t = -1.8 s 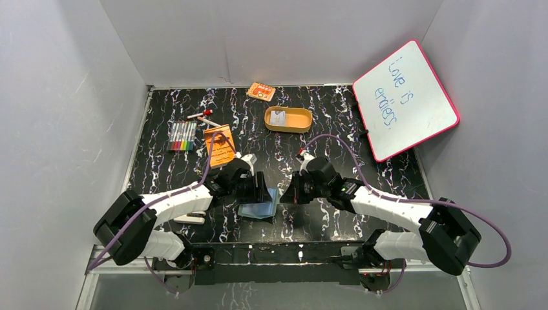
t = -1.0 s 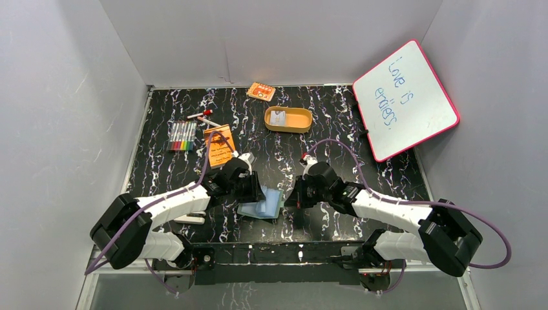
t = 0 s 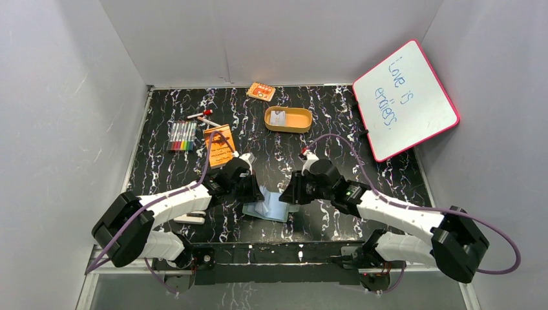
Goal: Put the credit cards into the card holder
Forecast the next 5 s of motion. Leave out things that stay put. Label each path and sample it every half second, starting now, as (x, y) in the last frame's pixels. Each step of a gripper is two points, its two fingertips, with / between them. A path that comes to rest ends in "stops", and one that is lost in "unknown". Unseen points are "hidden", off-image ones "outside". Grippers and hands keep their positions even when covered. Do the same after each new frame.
robot's left gripper: (262, 199)/(264, 199) (260, 199)/(264, 199) (249, 191)/(265, 188) (262, 199)/(263, 199) (259, 204)/(260, 204) (258, 204)/(259, 204) (254, 203)/(255, 203) (249, 195)/(260, 193) (241, 185)/(257, 182) (239, 191)/(255, 188) (239, 193)/(255, 189)
robot's right gripper: (280, 198)/(284, 198) (272, 208)/(276, 208) (271, 207)/(274, 207) (271, 206)/(274, 207) (276, 204)/(285, 205) (275, 201)/(284, 202) (272, 195)/(282, 194) (278, 185)/(290, 184) (291, 115)/(303, 119) (282, 111)/(293, 115) (279, 114)/(289, 118)

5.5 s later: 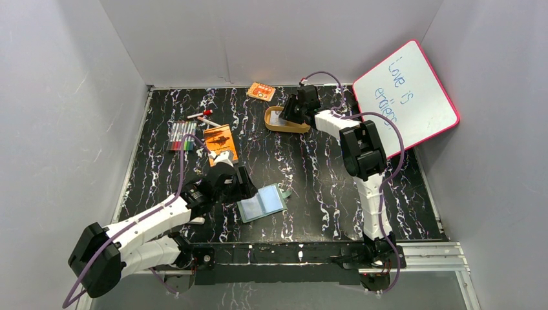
silver credit card: (277, 118) (278, 118) (279, 118) (281, 118) (282, 117) (284, 115) (289, 111) (291, 118) (278, 189) stops
robot's left gripper: (240, 193)/(256, 189) (240, 193)/(256, 189) (240, 193)/(256, 189) (241, 194)/(256, 190) (241, 194)/(256, 190) (240, 192)/(256, 188) (234, 190)/(250, 186) (228, 191)/(243, 185) (228, 203)/(244, 197) (234, 210)/(247, 205) (242, 204)/(246, 203)
robot's right gripper: (280, 116)/(288, 119) (282, 117)/(287, 119) (285, 117)/(288, 118) (288, 117)/(289, 118) (288, 115)/(288, 115) (289, 111)/(289, 111) (295, 103)/(295, 103) (299, 107)/(299, 107) (279, 184)/(279, 184) stops

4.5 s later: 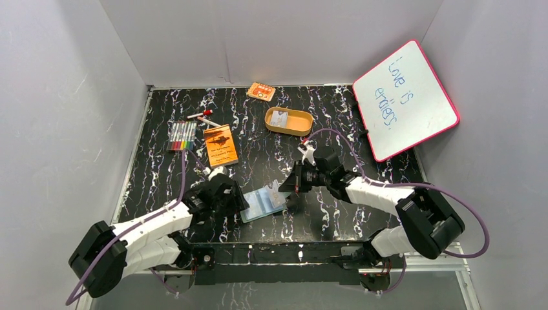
silver credit card: (277, 193) (276, 192) (273, 195) (274, 197) (274, 198) (272, 199) (271, 200) (272, 201) (269, 202) (266, 203) (264, 204)
robot's left gripper: (234, 210)/(247, 205) (242, 204)/(247, 202) (245, 200)/(249, 199) (246, 201)/(250, 200) stops
robot's right gripper: (279, 188)/(279, 188) (280, 187)/(280, 187) (277, 191)/(277, 191) (279, 192)/(279, 192) (279, 194)/(279, 194) (277, 194)/(277, 194) (276, 196)/(276, 196) (279, 196)/(279, 196) (277, 198)/(277, 198) (272, 199)/(272, 199) (268, 201)/(270, 203)

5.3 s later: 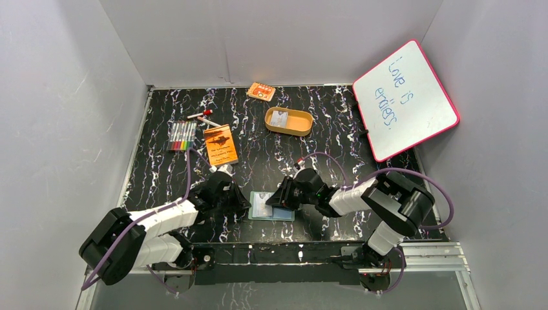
robot's left gripper: (249, 205)/(250, 204) (249, 205)/(250, 205) (244, 207)/(245, 207) (236, 205)/(247, 200) (237, 195)/(250, 191) (234, 191)/(251, 186) (233, 193)/(251, 187) stops
robot's right gripper: (266, 202)/(271, 204) (262, 203)/(267, 206) (262, 201)/(270, 204) (271, 198)/(281, 199) (287, 179)/(297, 180) (287, 111)/(300, 117) (281, 115)/(293, 120) (281, 117)/(292, 122) (282, 119)/(289, 122) (284, 120)/(288, 122) (288, 120)/(289, 121)

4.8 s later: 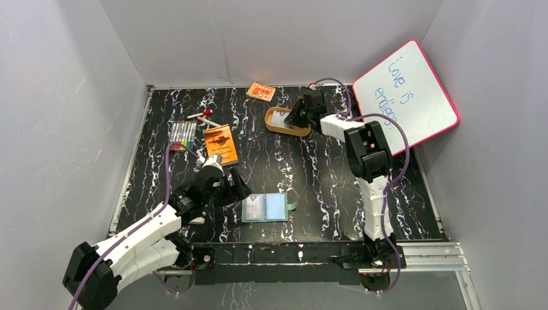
silver credit card: (282, 120) (283, 118) (285, 118) (294, 103) (297, 101) (285, 152) (293, 201) (290, 203) stops
robot's left gripper: (232, 197)/(250, 191) (233, 197)/(250, 191) (232, 197)/(249, 191) (229, 192)/(247, 186) (229, 193)/(246, 185) (238, 192)/(254, 187) (243, 204)/(254, 200) (240, 209)/(250, 204) stops
robot's right gripper: (286, 120)/(289, 122) (289, 118)/(289, 118) (293, 117)/(293, 117) (301, 105)/(301, 105) (306, 97)/(306, 97) (291, 152)/(291, 152) (297, 196)/(297, 196) (293, 200)/(293, 200) (294, 201)/(294, 201) (292, 203)/(292, 203) (290, 203)/(290, 203)

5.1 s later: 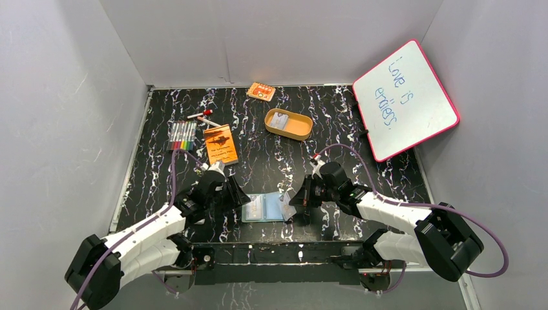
silver credit card: (287, 206) (283, 206) (273, 206) (273, 207) (276, 206) (270, 202) (266, 201) (264, 205) stops
robot's left gripper: (240, 203)/(249, 199) (252, 200)/(263, 196) (256, 202)/(268, 197) (259, 201)/(263, 200) (254, 203)/(255, 202) (245, 205)/(250, 203) (235, 205)/(248, 200) (234, 209)/(244, 205) stops
robot's right gripper: (290, 202)/(290, 202) (283, 202)/(283, 202) (276, 202)/(276, 202) (276, 202)/(276, 202) (280, 202)/(280, 202) (274, 196)/(274, 196) (270, 198)/(270, 198) (268, 202)/(268, 202) stops

